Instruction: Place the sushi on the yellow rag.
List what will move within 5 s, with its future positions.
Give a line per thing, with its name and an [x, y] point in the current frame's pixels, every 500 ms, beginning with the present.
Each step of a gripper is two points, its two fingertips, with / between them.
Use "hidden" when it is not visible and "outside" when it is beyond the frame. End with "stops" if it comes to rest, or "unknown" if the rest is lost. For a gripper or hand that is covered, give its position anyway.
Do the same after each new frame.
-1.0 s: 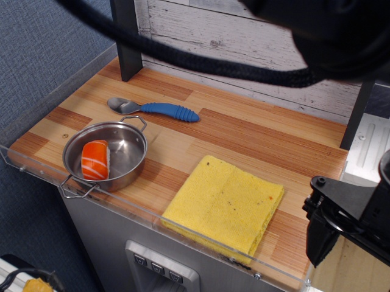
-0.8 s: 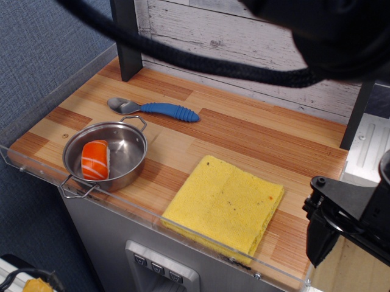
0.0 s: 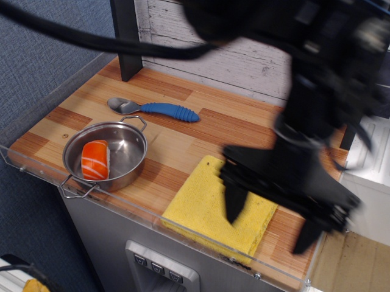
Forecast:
orange salmon sushi: [96, 160] [96, 160] [96, 160] [96, 160] [96, 160] [98, 160] [100, 159] [109, 138] [118, 117] [191, 150] [232, 194]
black robot gripper: [231, 223]/[296, 254] [150, 186]/[211, 199] [74, 164]/[130, 162] [65, 161]/[115, 157] [69, 159]/[117, 156] [76, 163]/[117, 160] [83, 167]/[118, 164] [91, 145]/[128, 145] [99, 124]/[138, 126] [172, 156]/[210, 162] [213, 196]/[249, 207]

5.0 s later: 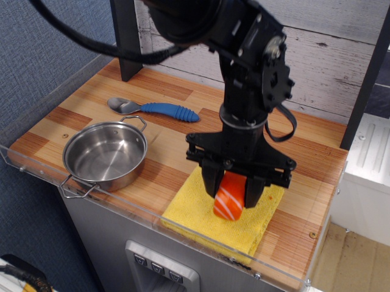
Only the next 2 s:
orange salmon sushi: [232, 194] [235, 206] stops
black robot gripper: [213, 196]/[249, 207] [216, 207]/[254, 220] [208, 201]/[260, 219] [179, 158]/[233, 172] [135, 111]/[190, 121]

